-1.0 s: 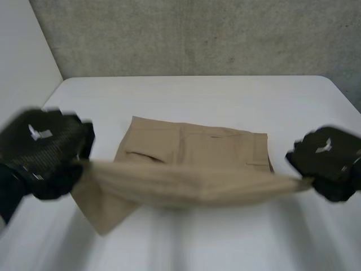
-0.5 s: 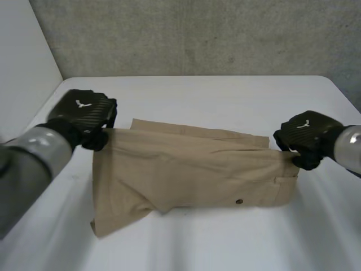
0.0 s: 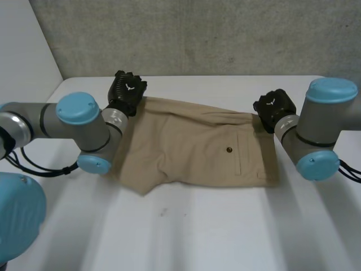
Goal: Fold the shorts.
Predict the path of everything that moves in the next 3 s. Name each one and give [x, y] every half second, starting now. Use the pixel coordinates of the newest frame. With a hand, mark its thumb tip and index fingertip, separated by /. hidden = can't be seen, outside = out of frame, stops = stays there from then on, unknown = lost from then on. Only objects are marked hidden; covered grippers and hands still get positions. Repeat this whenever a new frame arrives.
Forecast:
khaki shorts: [192, 146] [194, 150] [194, 150] [199, 150] [220, 153] [225, 158] [211, 162]
left robot hand: [138, 104]/[142, 94] [140, 104]/[154, 60] [126, 122]/[133, 68] [128, 170]/[135, 116] [126, 172]/[134, 117] [141, 165]/[150, 110] [179, 149]/[191, 95]
right robot hand: [264, 121]/[258, 112] [269, 111]/[259, 76] [274, 146]/[265, 105] [273, 172]/[267, 149] [281, 136]/[277, 123] [252, 126]/[242, 104] [238, 143]/[225, 101]

